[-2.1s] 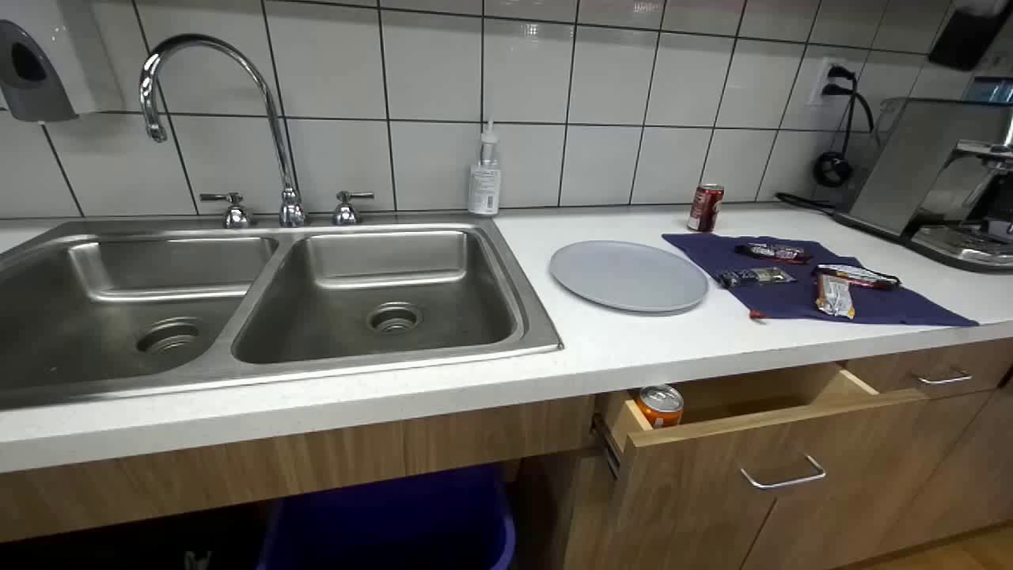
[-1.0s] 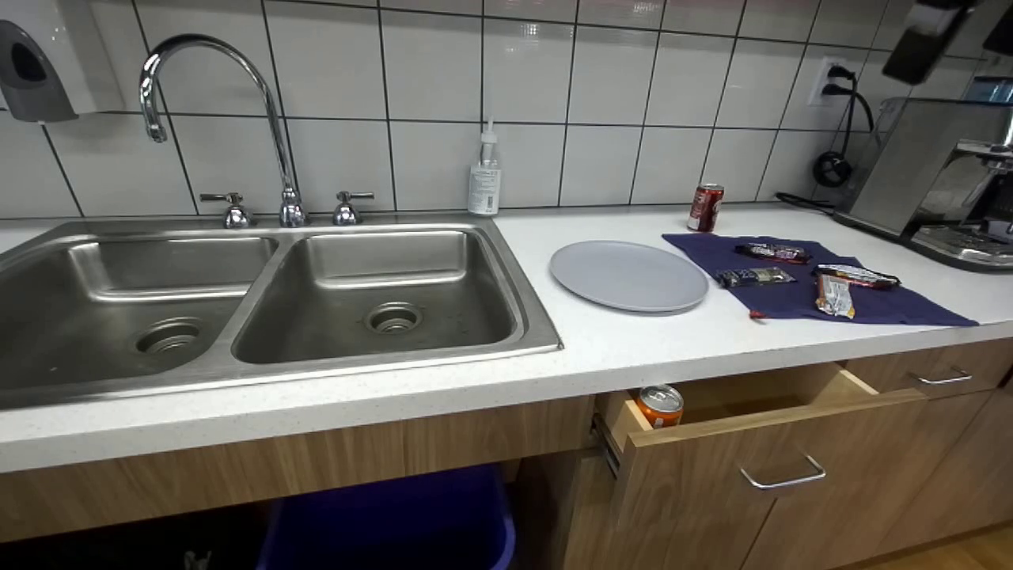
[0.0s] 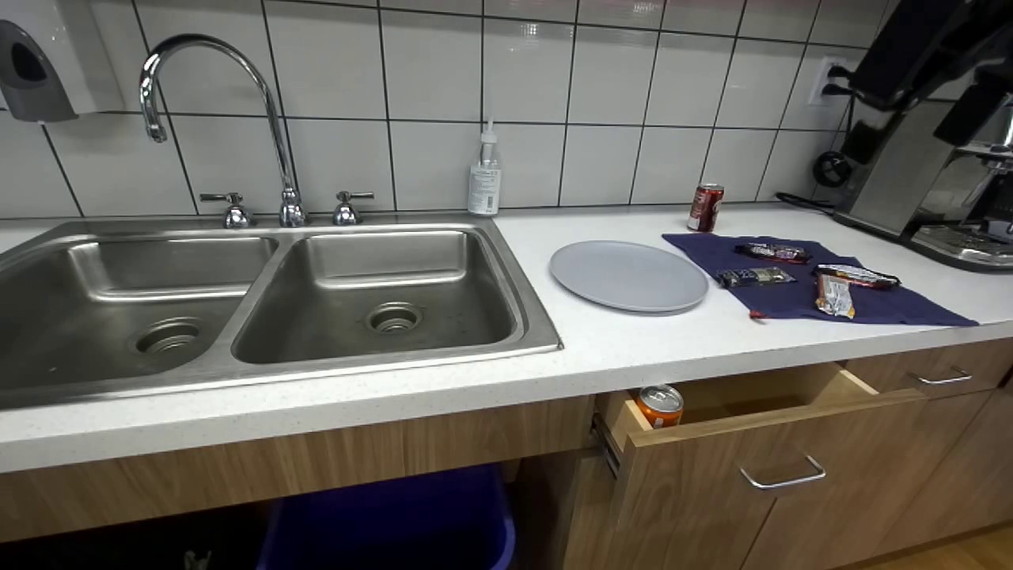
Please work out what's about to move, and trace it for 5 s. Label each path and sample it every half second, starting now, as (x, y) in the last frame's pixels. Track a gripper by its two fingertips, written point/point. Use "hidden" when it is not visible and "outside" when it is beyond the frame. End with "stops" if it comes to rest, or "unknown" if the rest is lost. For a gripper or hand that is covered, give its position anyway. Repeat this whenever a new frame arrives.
gripper: (940, 138)/(858, 158) (929, 167)/(849, 185) (921, 180)/(844, 199) (926, 195)/(849, 211) (935, 225)/(863, 239) (927, 252)/(862, 268) (912, 278)/(850, 295) (888, 302)/(830, 320) (863, 316)/(809, 336) (840, 331)/(787, 352) (819, 346)/(766, 366)

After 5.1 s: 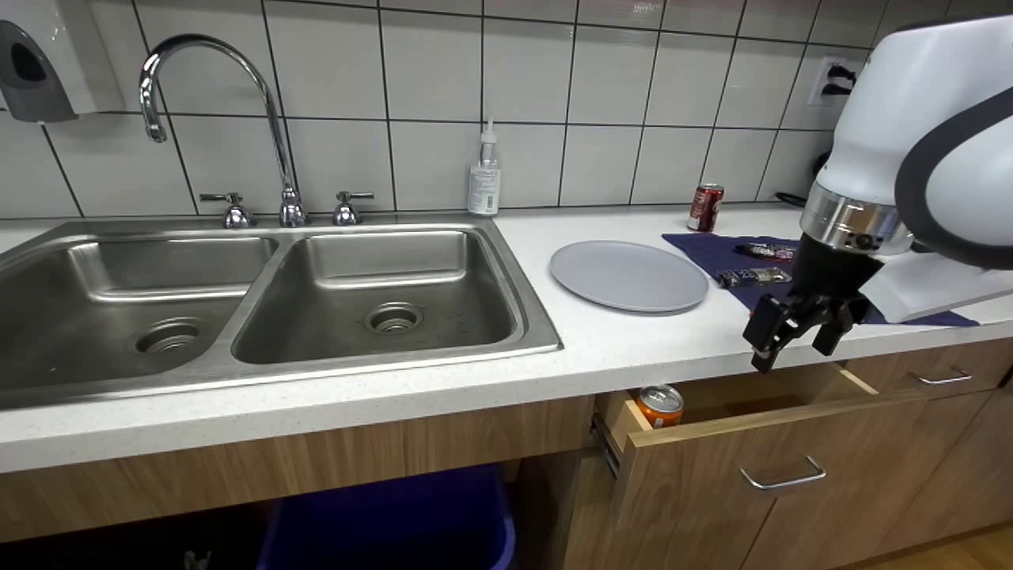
wooden drawer with metal handle: (760, 440) (760, 440) (760, 440) (760, 440) (760, 440) (761, 441) (767, 449) (773, 457) (778, 464) (782, 470) (789, 479)
orange soda can: (657, 413) (657, 413) (657, 413) (657, 413) (657, 413) (658, 414) (665, 423) (674, 435) (681, 445) (688, 454) (699, 469)
gripper: (816, 350)/(762, 369) (805, 364)/(753, 383) (793, 370)/(742, 389) (783, 391)/(730, 407) (781, 402)/(726, 417) (783, 404)/(727, 417) (794, 414)/(736, 427) (807, 426)/(748, 441) (817, 435)/(758, 452) (824, 442)/(764, 459) (844, 458)/(780, 476)

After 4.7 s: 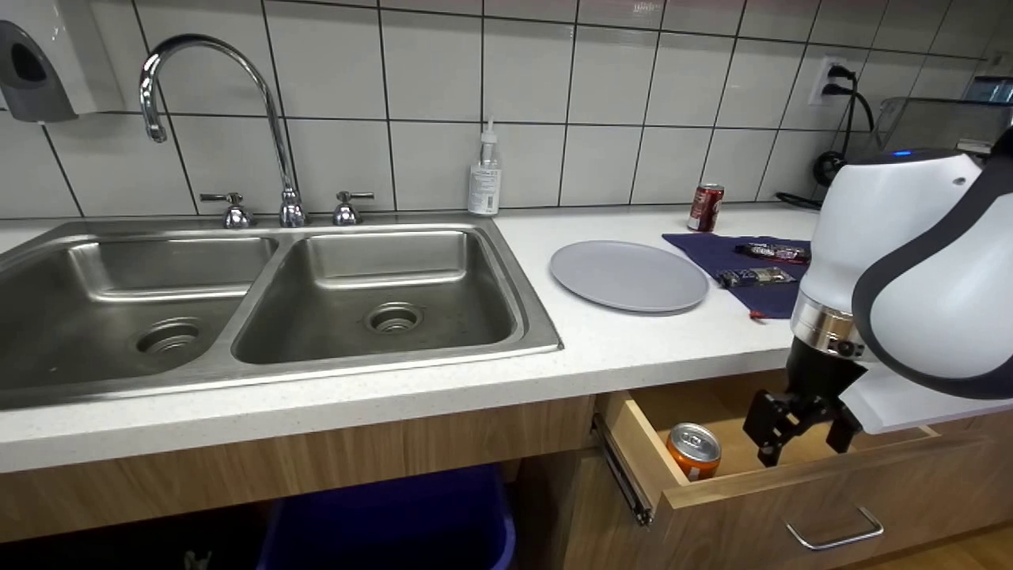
orange soda can: (690, 458) (703, 474) (709, 481) stops
gripper: (830, 447)/(769, 464) (849, 463)/(785, 480) (863, 467)/(796, 483) (869, 454)/(800, 469) (866, 411)/(796, 425) (876, 370)/(804, 380) (876, 335)/(803, 341) (875, 298)/(805, 303) (852, 279)/(784, 281) (806, 272)/(741, 267) (780, 277)/(719, 266)

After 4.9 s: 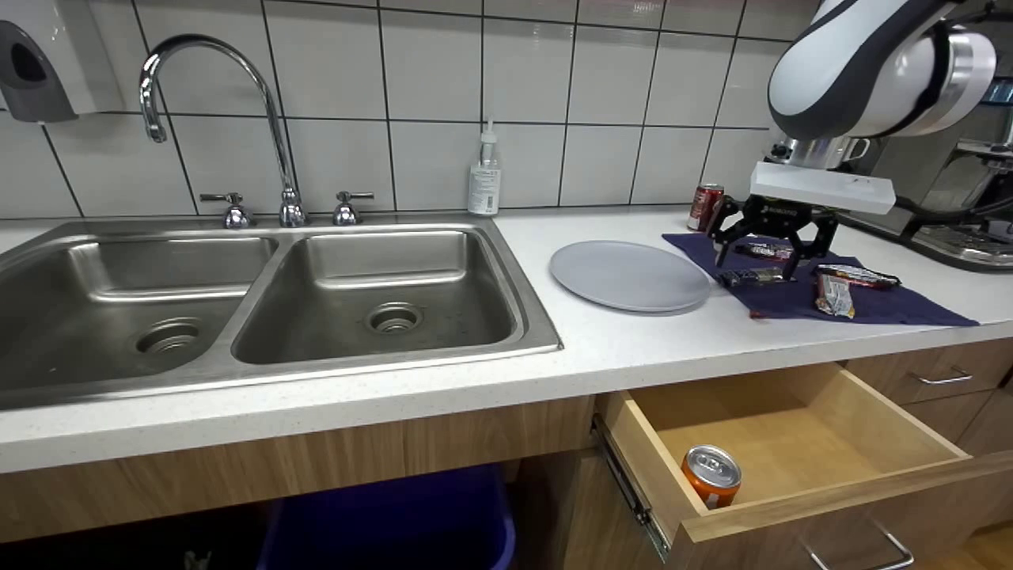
gripper: (782, 277)/(721, 266) (778, 275)/(719, 261) (780, 277)/(723, 261) (784, 282)/(728, 265) (786, 285)/(731, 267) (785, 288)/(732, 269) (783, 287)/(730, 269) (780, 287)/(727, 270) (770, 287)/(730, 273) (756, 283)/(741, 278) (756, 282)/(741, 277)

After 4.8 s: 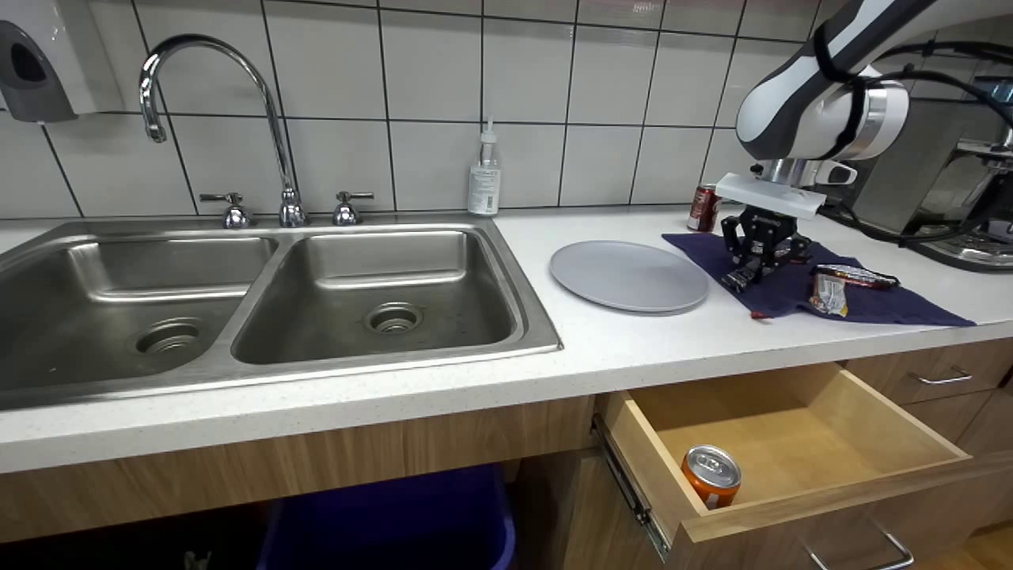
dark wrapped snack bar: (747, 272) (753, 267) (760, 261) (776, 272) (792, 287) (812, 303) (834, 320) (842, 353) (850, 387) (855, 409) (842, 435)
gripper: (756, 283)/(741, 278) (758, 277)/(742, 272) (769, 273)/(753, 268) (786, 282)/(768, 276) (799, 300)/(778, 295) (815, 314)/(792, 309) (837, 333)/(812, 328) (846, 360)/(820, 354) (860, 396)/(833, 387) (867, 417)/(839, 407) (874, 428)/(835, 413)

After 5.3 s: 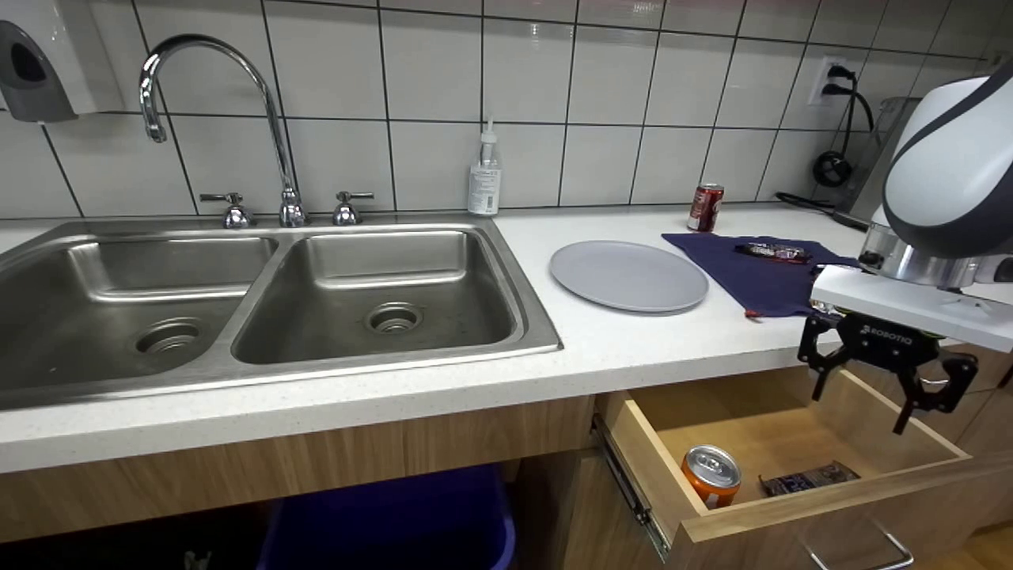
gripper: (893, 428)/(820, 400) (904, 402)/(813, 369) (903, 372)/(814, 339) (925, 339)/(837, 307) (955, 300)/(867, 273) (941, 278)/(858, 257) (917, 277)/(841, 259) (903, 287)/(830, 272) (891, 291)/(820, 277) (879, 296)/(811, 281) (874, 296)/(807, 283)

